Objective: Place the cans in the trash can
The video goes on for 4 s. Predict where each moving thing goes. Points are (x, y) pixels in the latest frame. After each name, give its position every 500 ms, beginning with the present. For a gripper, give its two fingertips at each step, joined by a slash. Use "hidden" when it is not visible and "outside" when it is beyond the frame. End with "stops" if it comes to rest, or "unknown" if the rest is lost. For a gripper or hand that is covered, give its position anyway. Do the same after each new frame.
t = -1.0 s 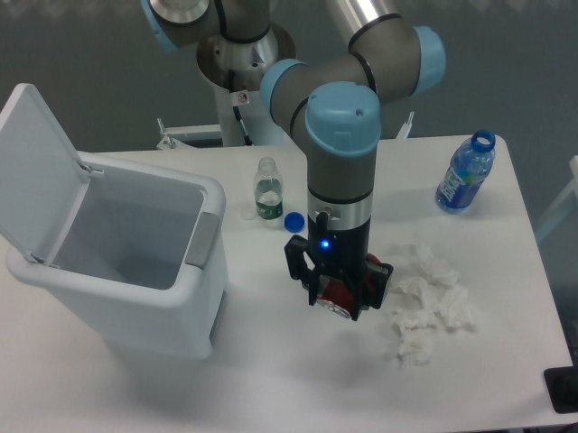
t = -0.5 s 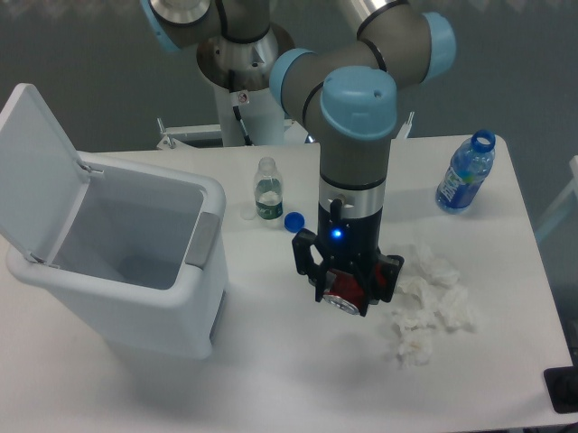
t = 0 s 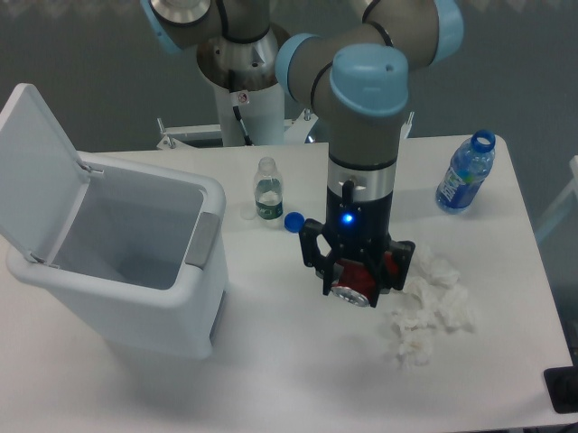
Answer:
red soda can: (363, 275) (360, 246) (280, 215) (200, 185) (147, 185) (144, 219) (155, 261) (163, 293) (163, 292)
gripper: (370, 303)/(333, 293) (379, 271)/(337, 268) (317, 247)/(271, 244) (213, 213)/(166, 203) (154, 211)/(106, 198) (134, 233)/(84, 218) (138, 243)/(84, 225) (142, 246)/(75, 224) (224, 249)/(155, 229)

